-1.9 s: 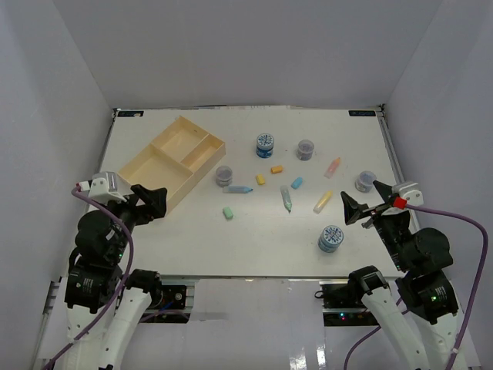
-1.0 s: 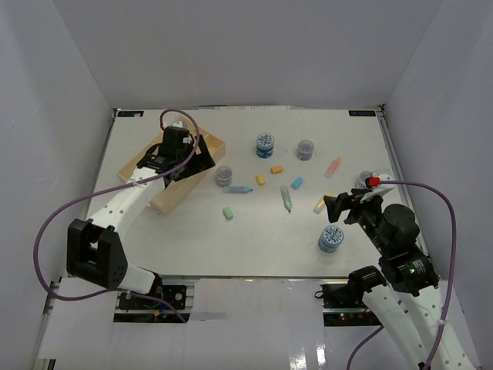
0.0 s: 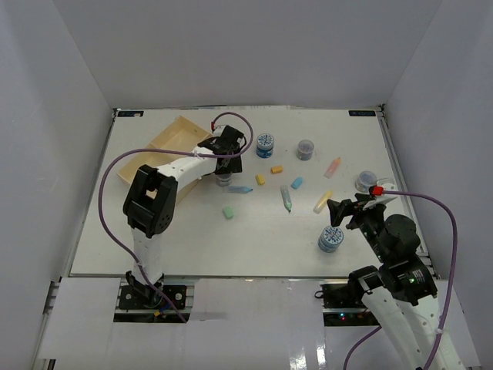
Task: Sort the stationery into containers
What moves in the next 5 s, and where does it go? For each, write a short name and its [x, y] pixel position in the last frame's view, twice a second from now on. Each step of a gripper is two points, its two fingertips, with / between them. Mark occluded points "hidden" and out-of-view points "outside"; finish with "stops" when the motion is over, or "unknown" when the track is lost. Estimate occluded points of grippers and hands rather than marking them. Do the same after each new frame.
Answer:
clear jar of paper clips: [223, 176] [223, 177] [214, 133] [192, 128] [178, 129] [181, 136] stops
robot's left gripper: [211, 172]/[232, 170] [217, 173]/[232, 173] [195, 119]/[212, 116] [169, 118]/[184, 113] [168, 127]/[182, 120] [171, 134]/[185, 128] [170, 133]/[187, 126] [169, 126]/[189, 117] [170, 162]/[192, 157] [178, 178]/[200, 177] [176, 177]/[199, 176]
robot's right gripper: [328, 199]/[354, 193] [328, 200]/[355, 194] [327, 200]/[353, 194] [322, 203]/[346, 195] [319, 204]/[343, 195] [318, 204]/[342, 195] [318, 204]/[342, 195] [322, 198]/[347, 194] [332, 189]/[358, 195] [354, 173]/[375, 186] [355, 174]/[375, 186]

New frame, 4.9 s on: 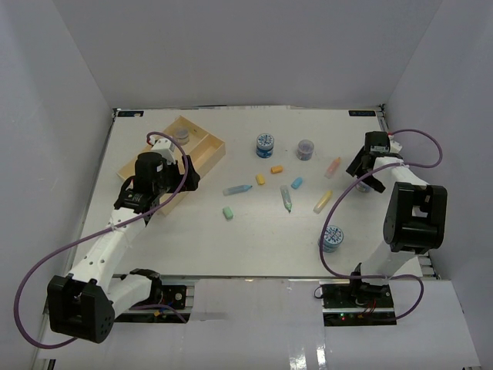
clear jar of paper clips: [365, 182] [365, 182] [329, 177] [291, 179] [255, 212] [253, 214] [253, 214] [253, 214] [253, 214] [241, 182] [213, 151]
robot's left gripper: [176, 177]/[199, 176] [176, 178]/[199, 177] [177, 178]/[200, 178] [178, 180]/[200, 179] [180, 181]/[202, 180] [186, 182]/[208, 181] [222, 186]/[243, 191] [243, 199]/[264, 208] [245, 206]/[264, 215] [246, 195]/[262, 202] [184, 126]/[202, 123]
robot's right gripper: [355, 176]/[375, 188] [356, 172]/[376, 183] [356, 171]/[372, 178] [275, 178]/[291, 173] [246, 213]/[260, 202] [242, 217]/[260, 203] [272, 195]/[295, 183] [301, 199]/[327, 191] [303, 199]/[330, 192] [304, 200]/[331, 193] [301, 202]/[327, 195]

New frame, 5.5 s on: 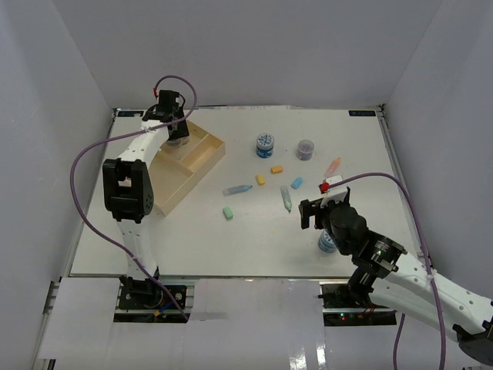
clear jar of paper clips: [305, 150] [305, 150] [305, 150] [305, 150] [305, 150] [305, 150] [305, 154] [282, 178] [258, 206] [256, 212] [256, 212]
robot's left gripper: [165, 138]/[181, 135] [159, 143]/[175, 139] [157, 143]/[178, 137] [153, 147]/[177, 139] [170, 192]/[192, 188] [170, 189]/[192, 185] [170, 189]/[192, 185] [170, 189]/[193, 186] [171, 189]/[194, 186] [186, 194]/[209, 194] [232, 192]/[254, 200]
robot's right gripper: [299, 205]/[325, 197] [298, 207]/[323, 198] [294, 208]/[319, 198] [294, 158]/[319, 156] [295, 143]/[317, 143] [293, 146]/[315, 145] [297, 148]/[312, 147] [269, 170]/[283, 162] [250, 213]/[261, 202] [249, 209]/[266, 193] [304, 190]/[331, 184]

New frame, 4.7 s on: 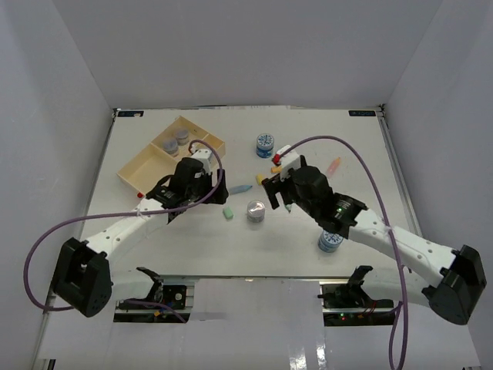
clear jar of paper clips: [256, 212] [256, 212] [256, 212] [254, 197] hidden [187, 141] [188, 145] stops
robot's left gripper: [205, 191]/[227, 194] [244, 195]/[266, 205] [245, 205]/[265, 214] [245, 193]/[261, 198] [182, 127]/[199, 125] [175, 141]/[193, 139] [178, 140]/[200, 137] [249, 125]/[269, 134] [255, 137]/[274, 148] [259, 132]/[277, 142] [260, 140]/[274, 147]
robot's right gripper: [267, 189]/[289, 174] [319, 194]/[346, 193] [321, 195]/[348, 195] [320, 195]/[347, 195] [317, 197]/[344, 196] [316, 197]/[343, 196] [316, 197]/[343, 196] [312, 199]/[339, 195] [309, 203]/[334, 197] stops

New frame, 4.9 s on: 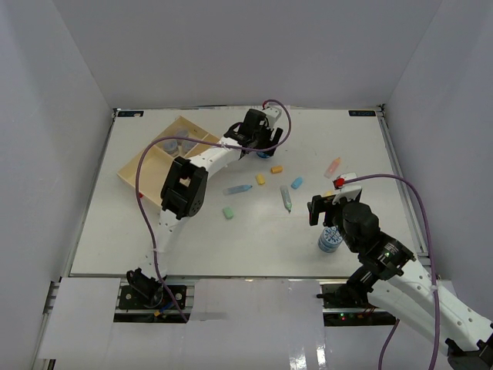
blue jar with patterned lid: [265, 146] [262, 148] [230, 128] [211, 140] [207, 144] stops
robot's left gripper: [259, 140]/[275, 148] [258, 141]/[272, 148] [223, 119]/[241, 124] [196, 137]/[214, 139] [197, 134]/[214, 136] [199, 134]/[216, 135] [200, 135]/[217, 137] [201, 140]/[219, 142] [200, 136]/[222, 138] [192, 120]/[216, 121] [184, 169]/[208, 170]
robot's right gripper: [308, 203]/[334, 197] [308, 203]/[334, 197] [308, 203]/[333, 197] [308, 203]/[333, 197] [308, 203]/[333, 197] [308, 203]/[333, 197] [307, 204]/[333, 197] [307, 204]/[333, 198] [309, 204]/[335, 199] [321, 216]/[346, 220] [317, 227]/[342, 233]

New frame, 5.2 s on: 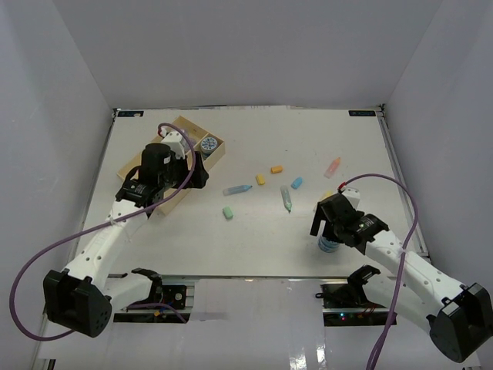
blue jar with patterned lid: [330, 239] [316, 237] [256, 221] [250, 222] [250, 222] [250, 222] [250, 222] [250, 219] [233, 170] [202, 149] [197, 154]
robot's left gripper: [184, 173]/[207, 175] [185, 173]/[209, 174] [180, 179]/[204, 180] [179, 184]/[203, 185] [198, 188]/[220, 191] [235, 211]/[258, 220] [239, 214]/[262, 225] [245, 213]/[262, 220] [221, 161]/[240, 164] [186, 143]/[205, 143] [184, 143]/[202, 143]
robot's right gripper: [315, 230]/[341, 235] [308, 234]/[327, 235] [245, 219]/[261, 210] [239, 226]/[258, 212] [275, 194]/[300, 185] [321, 191]/[347, 191] [321, 195]/[347, 195] [320, 196]/[346, 196] stops

